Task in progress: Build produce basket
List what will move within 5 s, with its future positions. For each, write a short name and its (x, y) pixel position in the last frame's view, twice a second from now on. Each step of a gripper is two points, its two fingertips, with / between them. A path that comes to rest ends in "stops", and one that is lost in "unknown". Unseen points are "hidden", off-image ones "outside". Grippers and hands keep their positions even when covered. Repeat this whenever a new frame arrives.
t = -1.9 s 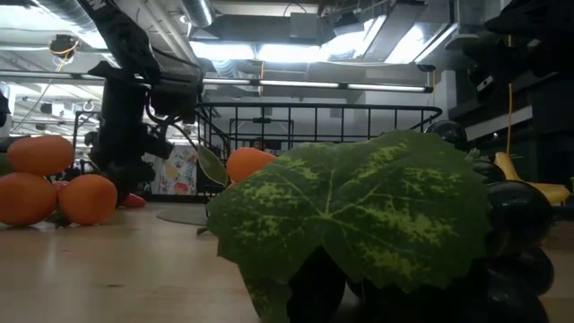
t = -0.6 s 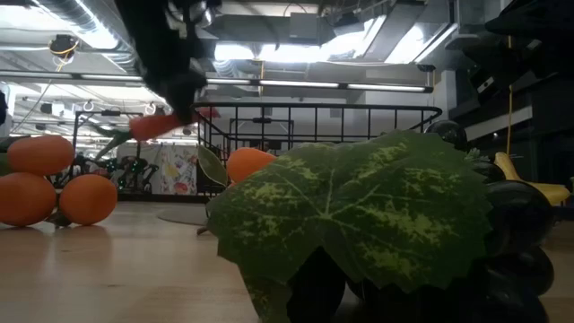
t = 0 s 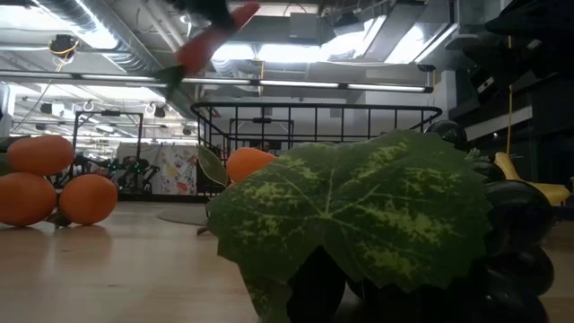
orange carrot: (208, 43) (270, 37) (284, 80) (224, 174) (226, 181) (226, 181) (226, 181) (226, 181) (226, 181) (226, 181) (240, 188)
robot's left gripper: (235, 25)/(237, 26) outside (303, 56)/(311, 56) (298, 52)/(307, 53) (262, 41)/(270, 51) (237, 23)/(241, 31) (153, 127)/(144, 131) (157, 156)/(153, 163) (193, 182)/(193, 182) (209, 166)/(209, 166) (212, 187)/(212, 187)

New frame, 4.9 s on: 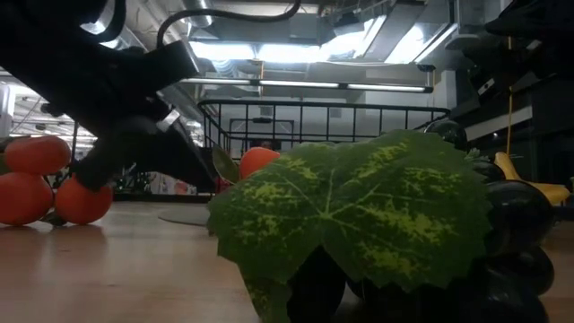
cluster of oranges: (48, 185) (48, 185) (48, 185) (34, 181) (36, 181) (41, 182) (41, 182) (42, 182) (45, 182) (57, 183) (114, 130)
robot's left gripper: (214, 181)/(214, 181) (191, 180)/(191, 180) (128, 110)/(125, 109) outside outside outside outside outside outside (25, 181)/(20, 181) (102, 116)/(102, 116)

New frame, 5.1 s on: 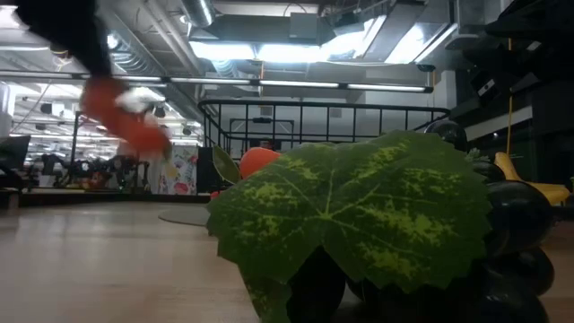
cluster of oranges: (126, 119) (222, 3) (247, 45) (265, 58) (275, 90) hidden hidden hidden hidden hidden hidden
robot's left gripper: (118, 91)/(118, 91) outside (238, 20)/(238, 20) (257, 34)/(257, 34) (267, 64)/(267, 64) (262, 67)/(266, 68) (261, 65)/(265, 68) (238, 18)/(239, 21) outside (186, 5)/(186, 3) (177, 19)/(175, 13)
robot's right gripper: (486, 40)/(467, 60) (486, 40)/(467, 60) (486, 40)/(467, 60) (486, 40)/(467, 60) (486, 40)/(467, 60) (486, 40)/(467, 60) (486, 39)/(467, 59) (482, 10)/(463, 32) (475, 12)/(459, 35) outside outside

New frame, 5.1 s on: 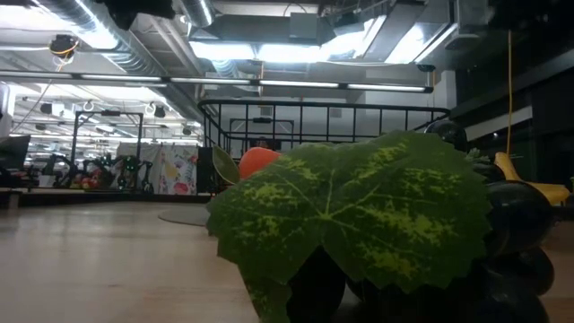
round green fruit: hidden hidden hidden hidden hidden hidden hidden hidden (5, 179) (2, 188) (58, 185)
robot's left gripper: (177, 10)/(175, 3) (170, 5)/outside outside outside (116, 11)/outside outside outside outside outside outside outside
robot's right gripper: (493, 12)/(491, 32) (512, 90)/(514, 104) (514, 91)/(516, 106) (516, 91)/(515, 106) (519, 91)/(518, 106) (517, 89)/(517, 104) (505, 77)/(506, 94) (504, 77)/(505, 95) (495, 79)/(497, 96) stops

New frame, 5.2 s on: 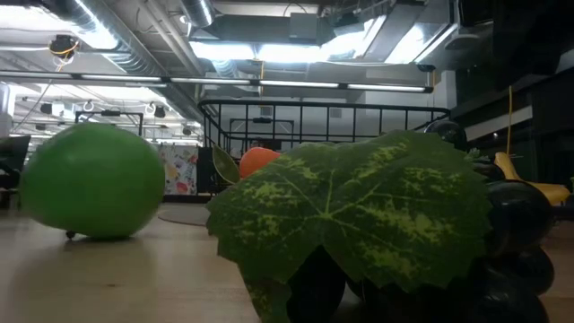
long dark green pepper: hidden hidden hidden hidden hidden hidden hidden (87, 29) (198, 3) (263, 26) (307, 49)
robot's left gripper: outside outside outside outside outside outside outside outside outside (258, 8)/(258, 8) (307, 36)/(307, 36)
robot's right gripper: (495, 79)/(497, 96) (495, 79)/(497, 96) (495, 79)/(497, 96) (495, 79)/(497, 96) (495, 79)/(497, 96) (490, 80)/(492, 96) (489, 80)/(491, 96) (489, 80)/(491, 96) (486, 81)/(488, 96) (473, 65)/(475, 83) (459, 63)/(461, 80)

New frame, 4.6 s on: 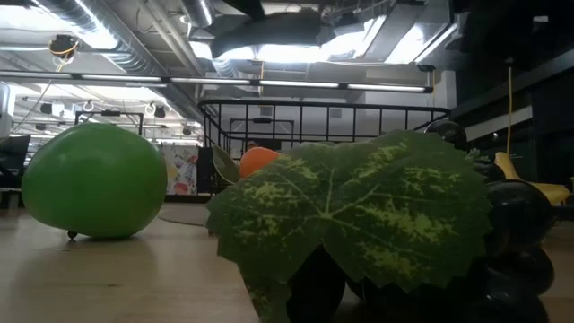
long dark green pepper: (273, 31) (316, 54) (322, 54) (326, 33) (326, 27) (322, 32) (321, 38) hidden hidden hidden hidden
robot's left gripper: (265, 12)/(265, 12) (309, 41)/(309, 41) (314, 43)/(314, 43) (320, 16)/(320, 16) (310, 20)/(310, 20) (312, 19)/(312, 19) (312, 23)/(312, 23) (311, 38)/(312, 37) stops
robot's right gripper: (463, 62)/(466, 80) (459, 63)/(460, 80) (448, 66)/(449, 80) (456, 66)/(451, 78) (448, 68)/(445, 78) (445, 67)/(442, 78) (441, 64)/(439, 75) (441, 64)/(439, 75) (441, 64)/(439, 75) (441, 64)/(439, 75) (443, 67)/(443, 78)

